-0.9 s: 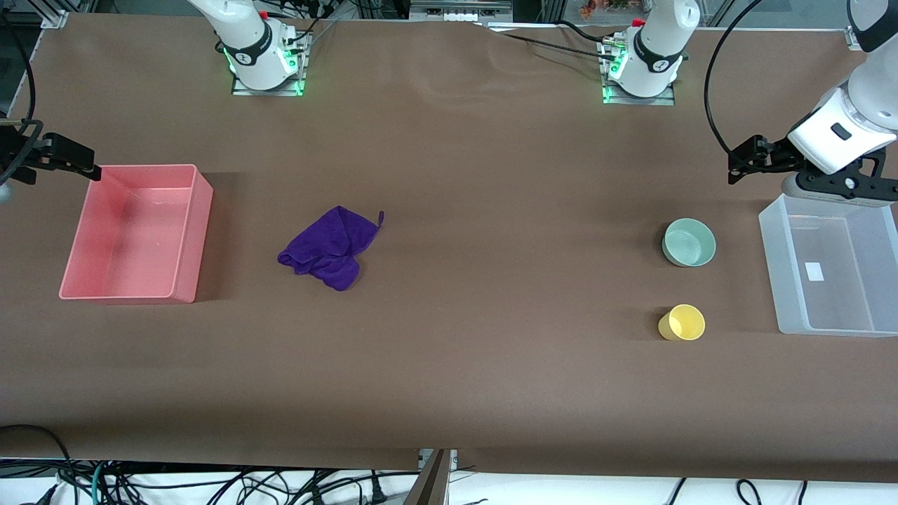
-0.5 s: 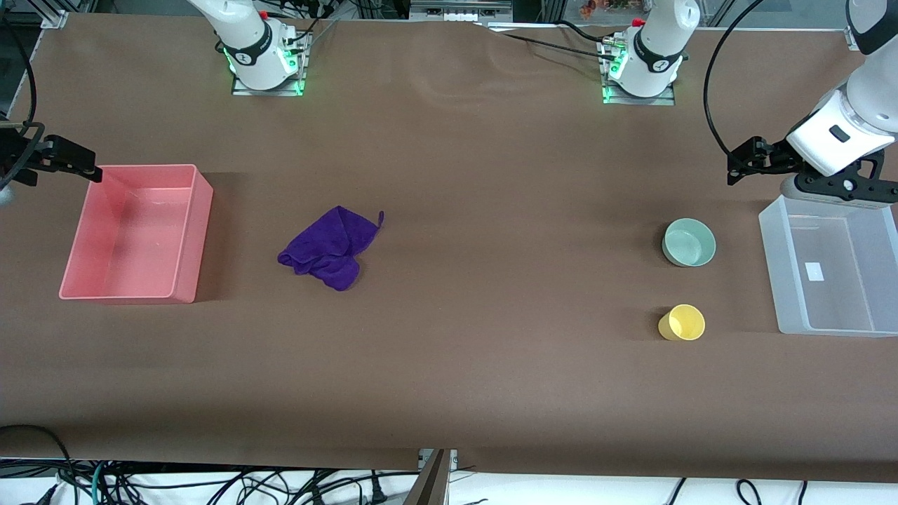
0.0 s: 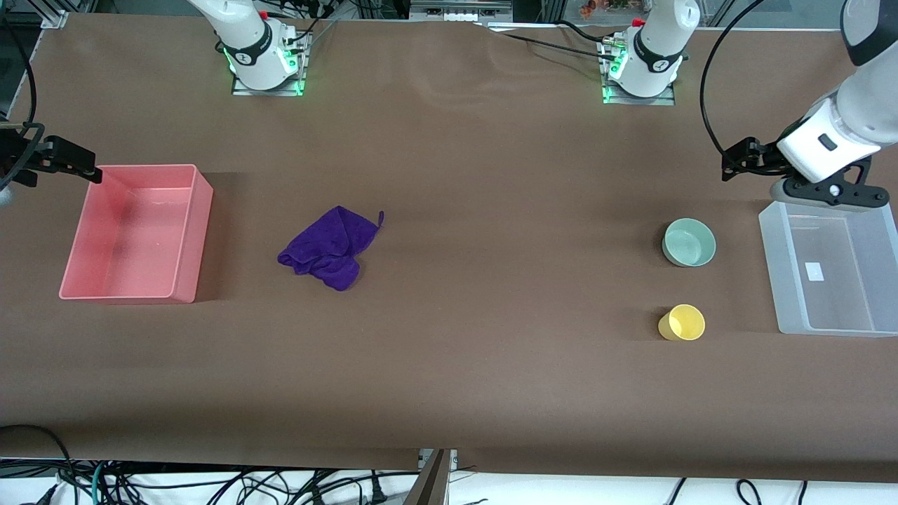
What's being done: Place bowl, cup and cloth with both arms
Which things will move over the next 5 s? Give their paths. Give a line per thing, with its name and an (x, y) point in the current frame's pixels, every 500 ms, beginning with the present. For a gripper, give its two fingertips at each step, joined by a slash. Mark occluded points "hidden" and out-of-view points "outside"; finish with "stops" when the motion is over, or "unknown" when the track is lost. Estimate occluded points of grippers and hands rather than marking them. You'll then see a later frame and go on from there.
purple cloth: (331, 248) (331, 248) (331, 248) (331, 248) (331, 248) (330, 249) (325, 250) (281, 242) (185, 220) (126, 210) (128, 218)
pale green bowl: (689, 243) (689, 243) (689, 243) (690, 242) (694, 241) (712, 239) (790, 235) (832, 238) (825, 249) (822, 252) hidden
robot's left gripper: (727, 176)/(781, 183) (733, 193)/(780, 201) (723, 231)/(763, 246) (701, 250)/(733, 267) (704, 258)/(712, 263) (730, 248)/(731, 249) (842, 240)/(843, 241) (848, 261)/(849, 261) (850, 262)/(869, 276) (806, 253)/(844, 280) (703, 303)/(740, 317)
robot's right gripper: (38, 181)/(98, 177) (42, 183)/(101, 179) (120, 226)/(169, 220) (218, 245)/(259, 241) (257, 244)/(294, 243) (283, 250)/(317, 250) (299, 253)/(309, 253) (289, 255)/(292, 255) (173, 221)/(178, 220) (85, 199)/(90, 198) (107, 215)/(111, 214)

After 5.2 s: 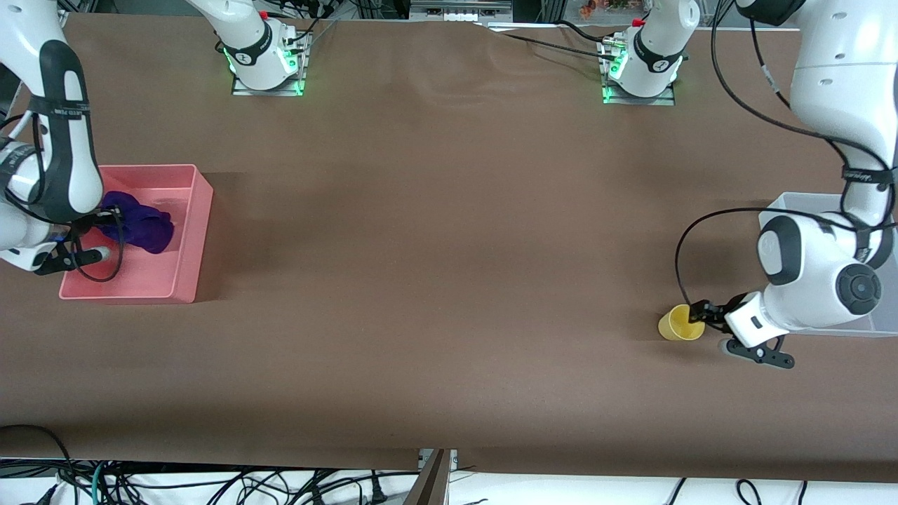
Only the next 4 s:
purple cloth: (136, 223) (144, 229) (152, 235) stops
yellow cup: (682, 323) (729, 296) (777, 270) (803, 258) (819, 255) (829, 254) stops
robot's left gripper: (691, 317)/(723, 326) (682, 323)/(685, 324) (745, 292)/(747, 293) (874, 260)/(876, 261) (854, 256)/(855, 257) (839, 253)/(862, 268) (796, 223)/(838, 246) (746, 201)/(797, 221) (742, 176)/(797, 182)
robot's right gripper: (116, 218)/(121, 216) (83, 225)/(116, 217) (68, 210)/(118, 194) (65, 205)/(125, 190) (37, 194)/(101, 180) (31, 180)/(94, 172) stops

